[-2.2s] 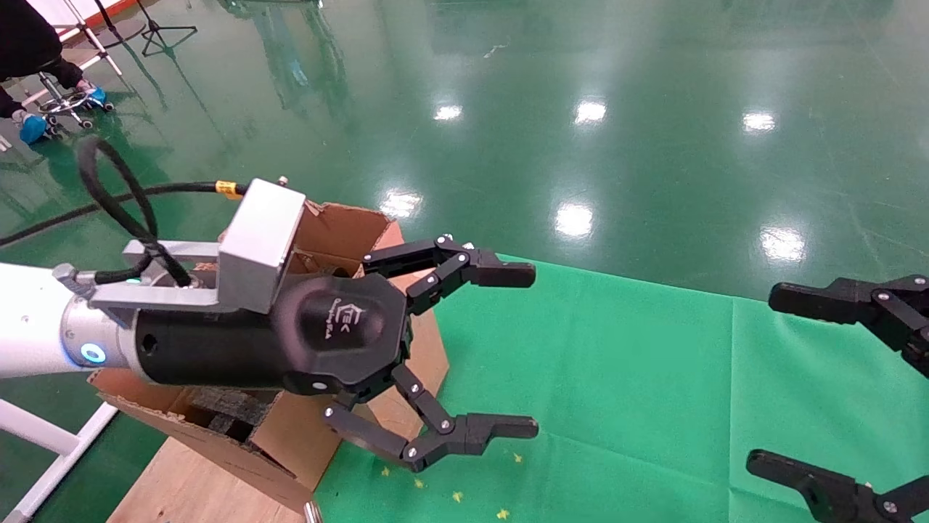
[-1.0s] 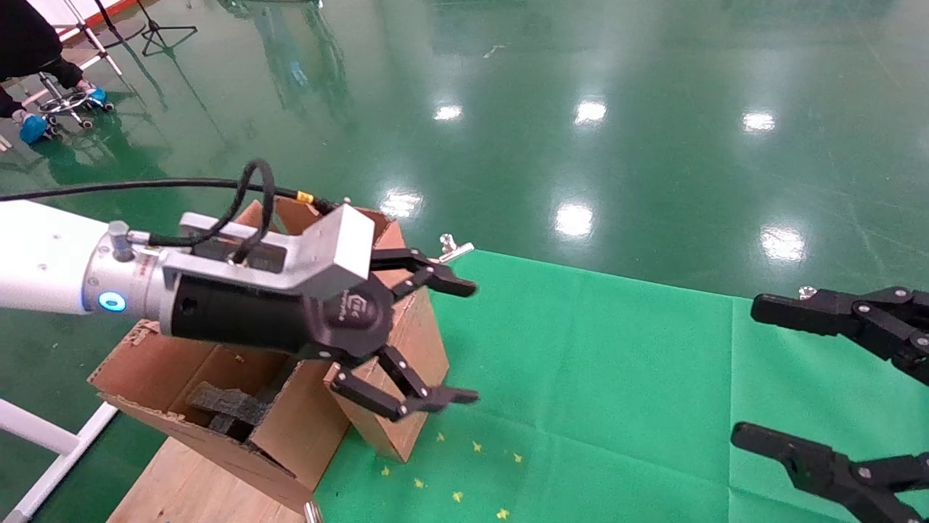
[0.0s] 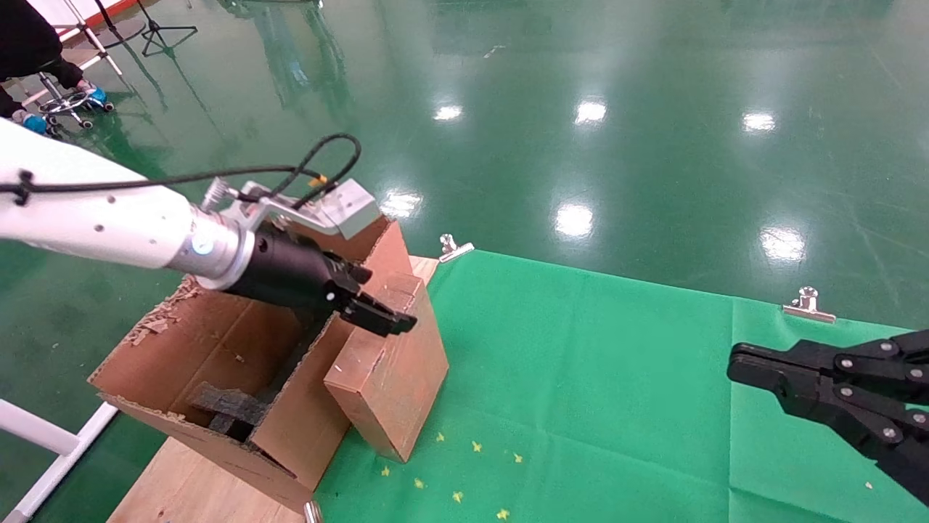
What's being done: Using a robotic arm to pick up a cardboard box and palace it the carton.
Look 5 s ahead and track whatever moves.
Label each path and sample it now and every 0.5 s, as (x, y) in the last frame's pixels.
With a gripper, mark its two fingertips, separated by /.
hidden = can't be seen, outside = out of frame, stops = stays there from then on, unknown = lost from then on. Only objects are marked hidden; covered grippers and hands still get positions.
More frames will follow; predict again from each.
small brown cardboard box: (388, 368) (388, 368) (388, 368) (388, 368) (377, 315) (350, 157) (216, 251) (202, 312) (214, 325) (226, 338) (239, 334)
robot's left gripper: (413, 321)/(383, 279) (416, 343)/(385, 303) (417, 343)/(387, 303) (416, 343)/(390, 308) (413, 310)/(398, 290) (341, 159)/(329, 145) (233, 209)/(222, 197) (200, 263)/(189, 254) (220, 296)/(211, 290) (232, 318)/(223, 312) (237, 318)/(220, 308)
robot's right gripper: (869, 420)/(871, 396) (869, 412)/(870, 404) (869, 415)/(870, 401) (873, 442)/(880, 379) (897, 489)/(907, 354) (915, 512)/(924, 345) stops

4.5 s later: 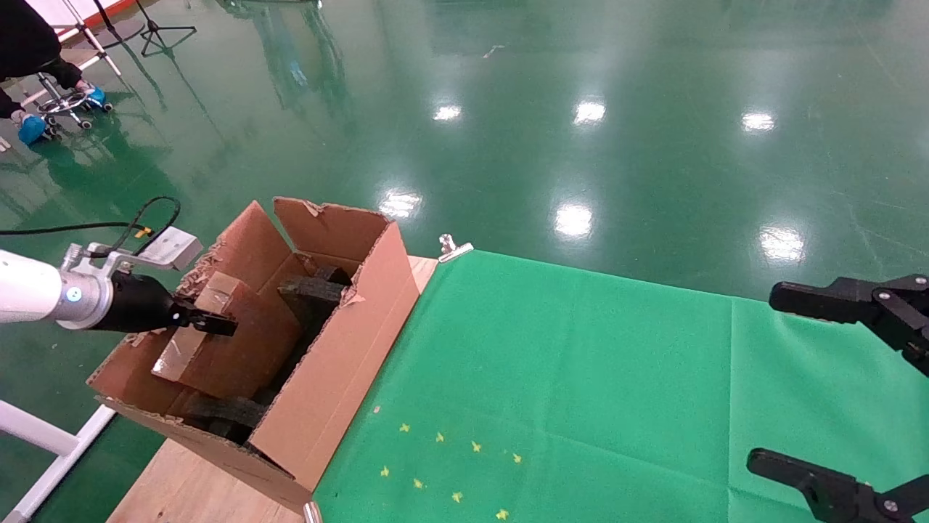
small brown cardboard box: (226, 338) (239, 334) (274, 369) (274, 369) (274, 369) (274, 369) (274, 369) hidden hidden hidden hidden
robot's left gripper: (232, 318)/(223, 312) (237, 318)/(220, 308) (279, 248)/(253, 225) (296, 221)/(266, 187) (339, 216)/(311, 177) (400, 228)/(377, 177) (461, 271)/(445, 201) (516, 368)/(511, 260) (533, 436)/(536, 299) (530, 421)/(531, 291) (529, 416)/(529, 288)

